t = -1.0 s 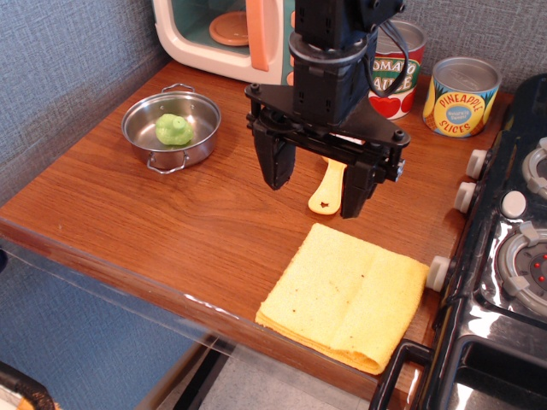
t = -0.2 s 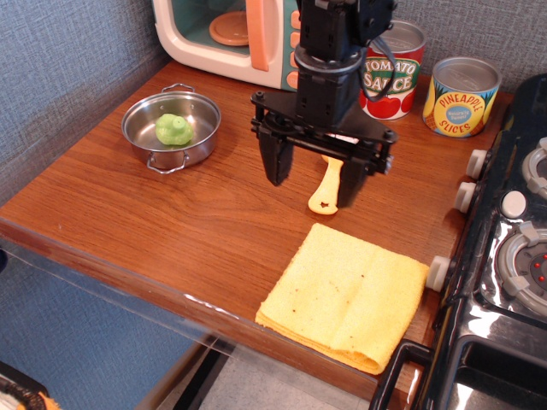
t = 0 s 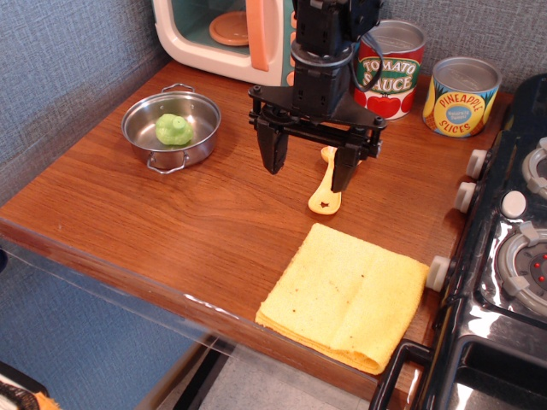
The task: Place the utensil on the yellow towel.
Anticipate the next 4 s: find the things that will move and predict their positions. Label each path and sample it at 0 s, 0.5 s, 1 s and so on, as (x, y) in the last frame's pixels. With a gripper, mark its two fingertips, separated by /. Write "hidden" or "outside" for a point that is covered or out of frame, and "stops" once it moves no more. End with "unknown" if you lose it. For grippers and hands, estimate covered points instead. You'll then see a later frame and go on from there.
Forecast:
yellow dish brush: (335, 168) (335, 167) (334, 165) (331, 161) (322, 155) (354, 128) (345, 246) (344, 297) (344, 307)
black robot gripper: (273, 173)/(338, 191) (286, 173)/(345, 187) (297, 179)/(351, 190) (306, 176)/(347, 186) (302, 174)/(332, 181) (330, 151)/(368, 158) (323, 264)/(362, 276) (315, 286)/(377, 308) (296, 220)/(377, 247)

